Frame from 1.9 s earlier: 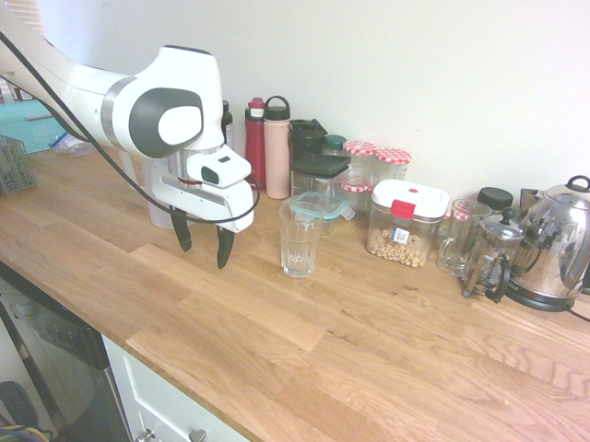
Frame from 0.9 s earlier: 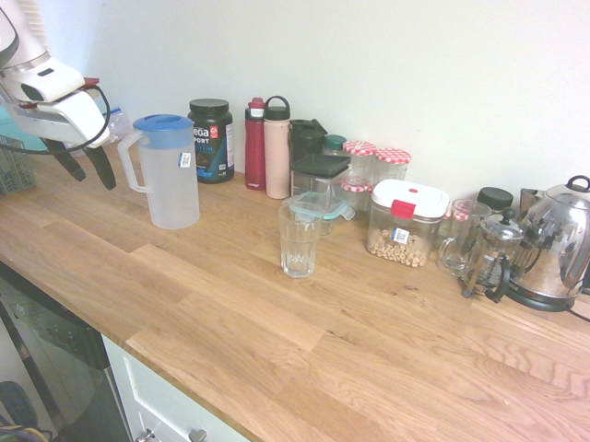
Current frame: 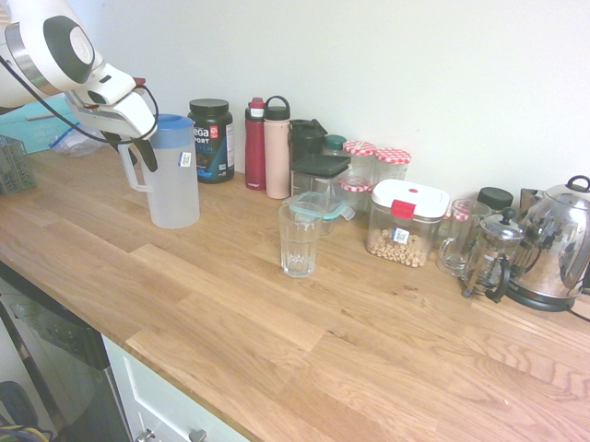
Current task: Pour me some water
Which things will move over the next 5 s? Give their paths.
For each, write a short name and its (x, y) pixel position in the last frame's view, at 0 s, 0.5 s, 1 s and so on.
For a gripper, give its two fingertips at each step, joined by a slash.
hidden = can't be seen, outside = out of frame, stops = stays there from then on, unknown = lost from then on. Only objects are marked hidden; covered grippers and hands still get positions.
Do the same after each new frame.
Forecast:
translucent pitcher with blue lid: (166, 171) (165, 169) (164, 168) (156, 165) (139, 181) (150, 195) (208, 221) (290, 240) (319, 225) (324, 243) (327, 249)
gripper: (155, 164)/(134, 158) (150, 160)/(138, 157) (140, 158)/(138, 157) (130, 150)/(127, 150) (89, 154)/(85, 154) (126, 170)/(122, 169) (195, 202)/(189, 200) (288, 219)/(282, 219) (332, 188)/(325, 188) (329, 195)/(323, 197) (323, 200)/(318, 201)

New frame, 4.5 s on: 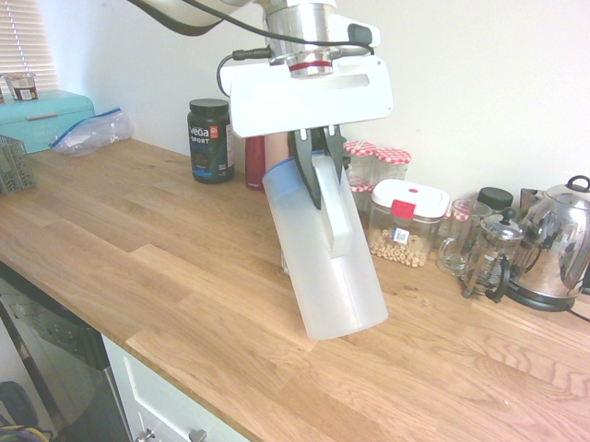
translucent pitcher with blue lid: (324, 245) (327, 249) (338, 245) (326, 222) (285, 219) (216, 218) (172, 170) (150, 140) (143, 155) (144, 167) (150, 172)
gripper: (329, 196)/(323, 197) (324, 200)/(319, 201) (337, 194)/(332, 195) (330, 168)/(324, 169) (267, 179)/(261, 179) (185, 198)/(179, 196) (124, 154)/(120, 153) (118, 139)/(115, 138) (109, 149)/(105, 148) (119, 161)/(116, 159) (121, 162)/(118, 160)

